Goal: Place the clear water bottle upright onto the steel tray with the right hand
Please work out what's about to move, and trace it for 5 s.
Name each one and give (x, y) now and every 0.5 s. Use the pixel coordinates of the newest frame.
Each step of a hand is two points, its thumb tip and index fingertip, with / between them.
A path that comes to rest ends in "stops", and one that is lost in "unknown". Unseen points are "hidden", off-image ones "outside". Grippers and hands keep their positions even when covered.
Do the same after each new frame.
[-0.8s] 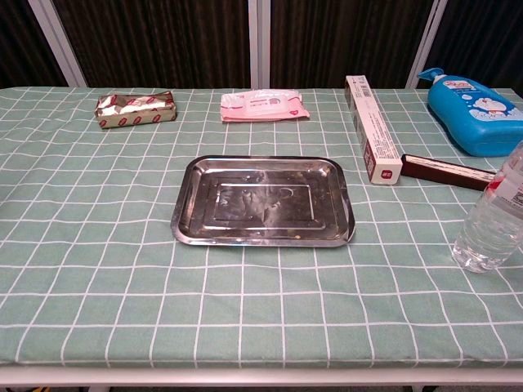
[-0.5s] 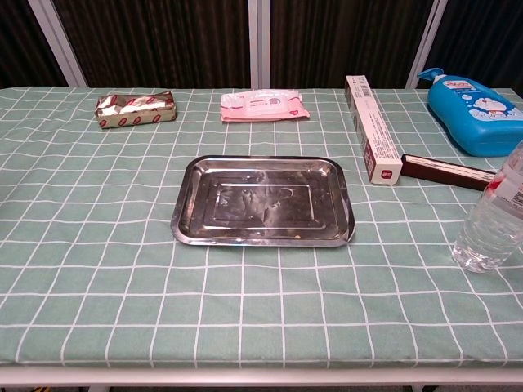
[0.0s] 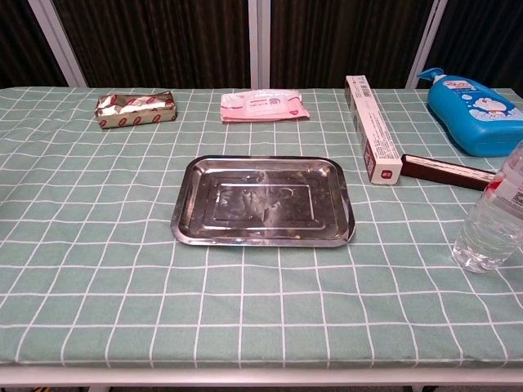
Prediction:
clear water bottle: (509, 194) (509, 194) (509, 194) (508, 194) (504, 188) (498, 135) (467, 39) (436, 65) (433, 71) (383, 79) (417, 71)
right robot hand: outside outside outside (515, 221)/(497, 129) (491, 196)/(485, 141) (485, 131)/(479, 105) (458, 9)/(450, 5) (409, 56)/(412, 29) (405, 64)/(408, 36) (352, 75)/(360, 45) (386, 65)/(395, 38)

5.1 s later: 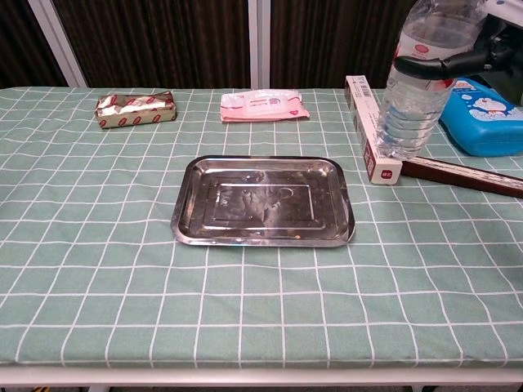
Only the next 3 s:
clear water bottle: (427, 69) (420, 74) (344, 100) (294, 128) (283, 142) (288, 142) (293, 140)
right robot hand: (395, 63)/(404, 37) (389, 70)/(398, 42) (314, 101)/(322, 72) (263, 138)/(269, 104) (254, 167)/(256, 108) (280, 176)/(278, 92) (408, 165)/(397, 64)

